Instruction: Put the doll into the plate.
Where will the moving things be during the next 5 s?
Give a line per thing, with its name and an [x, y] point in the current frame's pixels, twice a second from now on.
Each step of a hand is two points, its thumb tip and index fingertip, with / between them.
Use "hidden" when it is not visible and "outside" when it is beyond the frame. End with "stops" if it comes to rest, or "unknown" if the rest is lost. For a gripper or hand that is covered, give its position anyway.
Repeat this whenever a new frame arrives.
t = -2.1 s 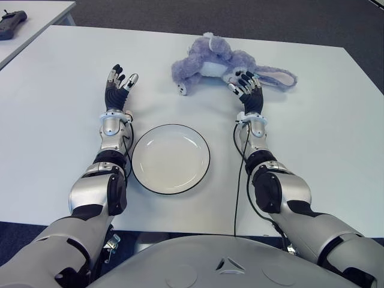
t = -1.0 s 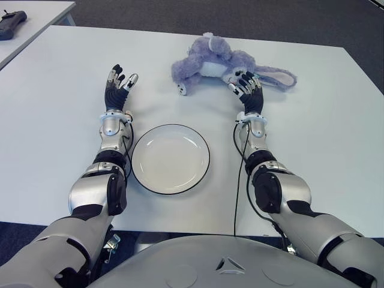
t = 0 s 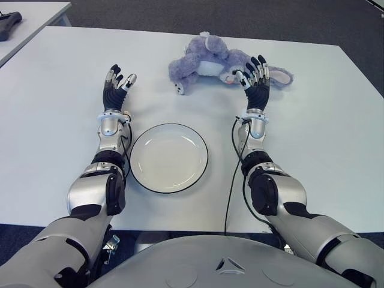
right robot hand: [236, 71]/[260, 56] [238, 68]/[261, 49] [240, 66]/[264, 46] [244, 63]/[270, 44] [243, 60]/[270, 38] [242, 55]/[267, 31] [242, 47]/[265, 24] [244, 43]/[266, 18] [244, 43]/[263, 18] [245, 49]/[260, 24] [248, 57]/[258, 32]

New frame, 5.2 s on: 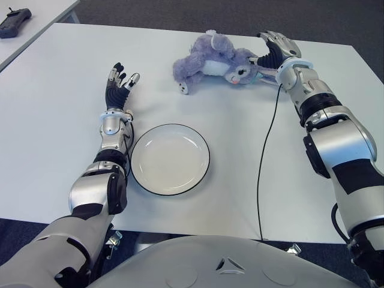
purple plush rabbit doll: [222, 65] [222, 65] [222, 65] [222, 65] [222, 65] [220, 67] [218, 69] [215, 73] [213, 75] [213, 76] [215, 80]
right robot hand: [248, 59]/[257, 35] [243, 66]/[253, 41] [237, 70]/[250, 44] [236, 70]/[243, 46] [235, 70]/[242, 47] [231, 69]/[236, 49] [226, 70]/[231, 53] [221, 71]/[228, 58] [219, 72]/[226, 61] [219, 75]/[226, 65] [222, 82]/[228, 72]

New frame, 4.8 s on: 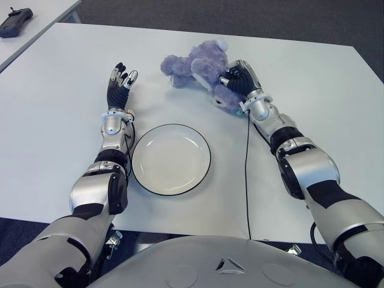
purple plush rabbit doll: [214, 78] [217, 85] [221, 94] [225, 98] [225, 100] [222, 99] [217, 98] [212, 96] [208, 94] stops
right robot hand: [220, 79]/[226, 69] [227, 89]/[233, 78] [232, 102]/[239, 90] [240, 105]/[246, 95] [244, 106]/[249, 97] [242, 106]/[246, 96] [236, 105]/[242, 92] [229, 103]/[236, 85] [224, 95]/[226, 65] [222, 86]/[224, 56] [221, 79]/[224, 47]

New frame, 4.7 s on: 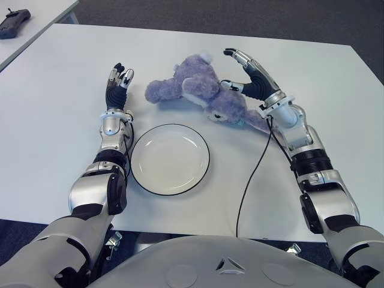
purple plush rabbit doll: [206, 94] [206, 94] [206, 94] [206, 93] [206, 91] [205, 87] [203, 82] [204, 80] [204, 80] [204, 92] [199, 103]
right robot hand: [221, 83]/[224, 52] [221, 77]/[225, 44] [220, 75]/[224, 41] [215, 83]/[218, 51] [208, 89]/[212, 62] [207, 85]/[211, 59] [205, 81]/[211, 58] [206, 81]/[210, 57] [207, 82]/[209, 56] [204, 102]/[207, 73] [198, 113]/[201, 86]

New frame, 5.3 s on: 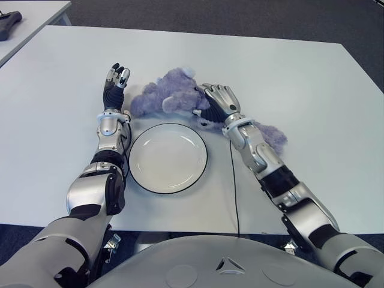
purple plush rabbit doll: [194, 105] [194, 100] [196, 97] [198, 94] [201, 93] [207, 90] [212, 78] [216, 66] [216, 59] [208, 64] [202, 80]
right robot hand: [193, 112]/[197, 88] [191, 103]/[197, 83] [193, 98]/[199, 81] [196, 95]/[203, 82] [200, 93]/[208, 81] [207, 88]/[216, 75] [214, 81]/[224, 65] [219, 74]/[231, 55] [222, 70]/[235, 49] [217, 78]/[228, 55] [211, 92]/[218, 69]

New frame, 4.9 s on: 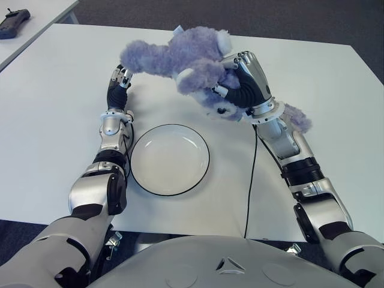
purple plush rabbit doll: [203, 74] [199, 95] [191, 111] [182, 121] [176, 125] [172, 136] [169, 144] [167, 147] [166, 147] stops
right robot hand: [213, 88]/[221, 64] [206, 104]/[211, 82] [199, 117]/[201, 95] [191, 127]/[190, 105] [186, 133]/[185, 111] [181, 148]/[176, 126] [180, 159]/[169, 137] [177, 165]/[167, 142] [176, 166]/[165, 141] [174, 166]/[164, 140] [172, 167]/[163, 139]

